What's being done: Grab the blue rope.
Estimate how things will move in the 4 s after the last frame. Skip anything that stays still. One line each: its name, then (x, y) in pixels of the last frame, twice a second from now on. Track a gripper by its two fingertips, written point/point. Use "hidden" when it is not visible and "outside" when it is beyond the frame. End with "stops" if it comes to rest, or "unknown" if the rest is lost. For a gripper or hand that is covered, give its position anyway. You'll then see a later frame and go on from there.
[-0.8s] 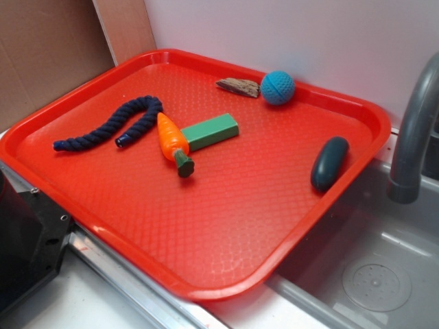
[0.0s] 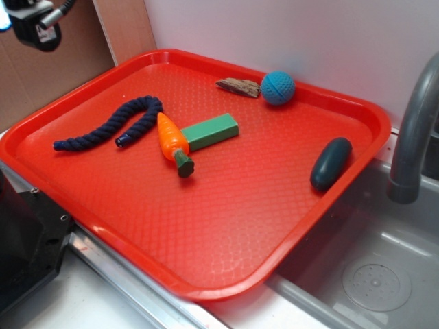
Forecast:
dark blue rope: (119, 123) (119, 123) (119, 123) (119, 123) (116, 101) (112, 73) (128, 32) (135, 39) (140, 44)
orange toy carrot: (174, 143) (174, 143) (174, 143) (174, 143) (170, 143) (165, 144) stops
robot's right gripper: (5, 31)/(47, 44) (28, 77)/(65, 93) (65, 119)/(86, 141) (84, 137)/(103, 155) (85, 141)/(96, 151) (81, 96)/(93, 104) outside outside outside

